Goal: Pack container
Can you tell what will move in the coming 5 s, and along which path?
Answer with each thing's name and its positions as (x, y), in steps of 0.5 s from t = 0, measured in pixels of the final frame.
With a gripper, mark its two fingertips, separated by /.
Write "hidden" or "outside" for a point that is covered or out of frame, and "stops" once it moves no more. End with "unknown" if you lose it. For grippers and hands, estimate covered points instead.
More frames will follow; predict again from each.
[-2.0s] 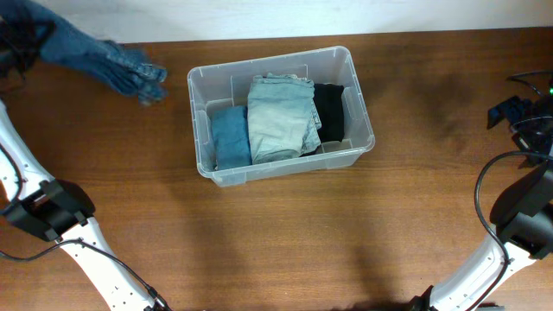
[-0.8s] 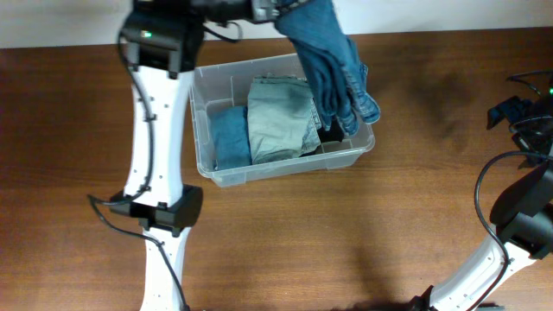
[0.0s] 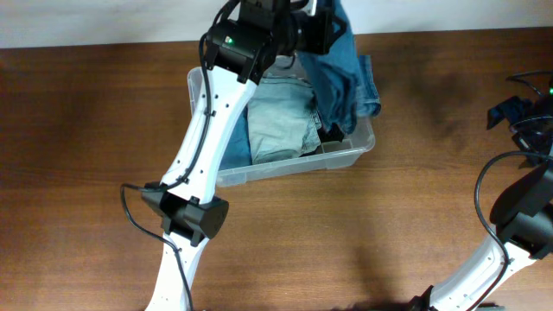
folded dark blue jeans: (339, 73) (318, 95) (296, 93) (293, 93) (292, 94) (291, 98) (294, 105) (297, 116) (293, 126) (287, 128) (284, 125)
clear plastic bin: (280, 116) (280, 116) (280, 116) (280, 116) (280, 116) (280, 117) (281, 123) (282, 129) stops
robot's left gripper: (341, 31)/(344, 31) (311, 65)/(318, 65) (241, 76)/(274, 75) (216, 64)/(254, 64) (228, 69)/(263, 69) (245, 89)/(254, 89) (251, 102)/(253, 102) (254, 114)/(258, 113) (256, 119)/(264, 118) (232, 117)/(275, 112) (222, 81)/(257, 78)

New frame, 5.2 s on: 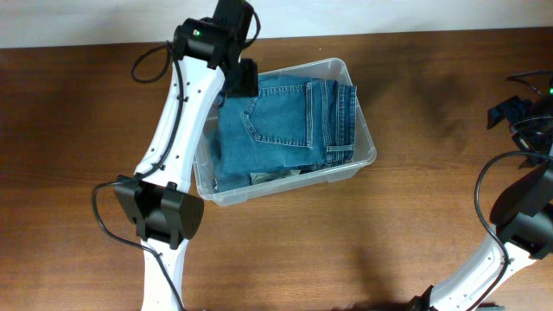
folded dark blue jeans: (283, 124) (282, 122) (282, 120) (281, 121) (280, 121) (277, 122) (276, 125) stops
robot's left gripper: (218, 92)/(249, 90) (237, 71)/(237, 71) (231, 92)/(231, 92) (224, 101)/(236, 100) (240, 57)/(240, 58) (242, 91)/(242, 91) (239, 108)/(239, 108) (239, 100)/(239, 100) (228, 83)/(228, 83) (221, 106)/(221, 106) (228, 86)/(228, 86)

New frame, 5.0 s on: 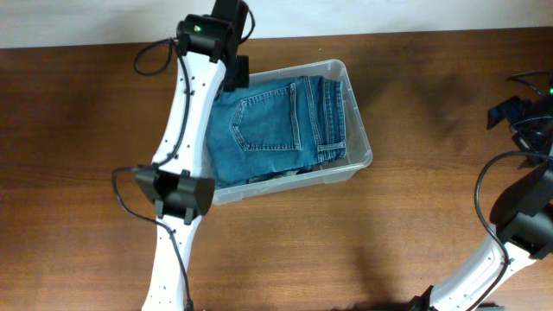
robot's left gripper: (228, 86)/(228, 86) (295, 88)/(295, 88) (305, 95)/(305, 95) (304, 99)/(304, 99) (316, 131)/(316, 131) (300, 120)/(301, 121) (249, 120)/(249, 120) (256, 109)/(256, 109) (297, 63)/(297, 63) (320, 81)/(320, 81) (318, 82)/(318, 82)

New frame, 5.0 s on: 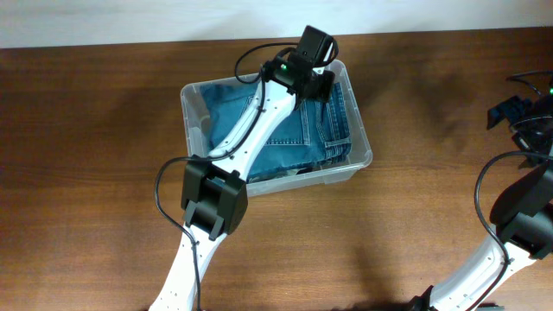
robot's left gripper: (318, 83)/(318, 83) (292, 78)/(292, 78) (294, 86)/(294, 86) (288, 90)/(288, 90) (291, 111)/(291, 111) (259, 98)/(287, 104) (168, 113)/(214, 109) (178, 132)/(218, 124) (174, 132)/(194, 126) (177, 134)/(196, 128) (187, 136)/(200, 132)

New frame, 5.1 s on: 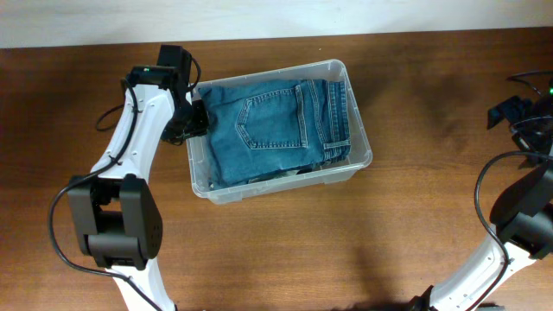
robot's left gripper: (187, 136)/(200, 132) (186, 137)/(197, 134) (190, 133)/(193, 133) (191, 116)/(193, 116) (192, 117)/(194, 117) (178, 118)/(210, 114) (165, 100)/(207, 95) (131, 119)/(182, 112) (121, 152)/(176, 147) (155, 181)/(201, 181) (157, 187)/(203, 190)

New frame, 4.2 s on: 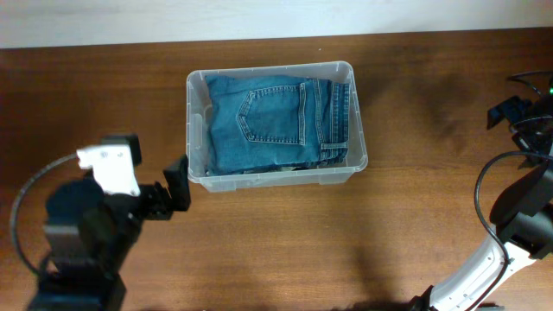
robot's left gripper: (132, 160)/(185, 160) (158, 189)/(203, 188) (157, 187)/(203, 191) (154, 191)/(202, 199) (147, 190)/(197, 197) (150, 197)/(196, 201) stops
robot's right gripper: (496, 125)/(524, 159) (496, 125)/(523, 159) (496, 125)/(523, 159) (496, 125)/(524, 159) (496, 125)/(523, 159) (496, 125)/(523, 159) (496, 125)/(523, 159) (496, 125)/(523, 159) (496, 125)/(523, 159) (487, 105)/(518, 140) (429, 114)/(471, 145)

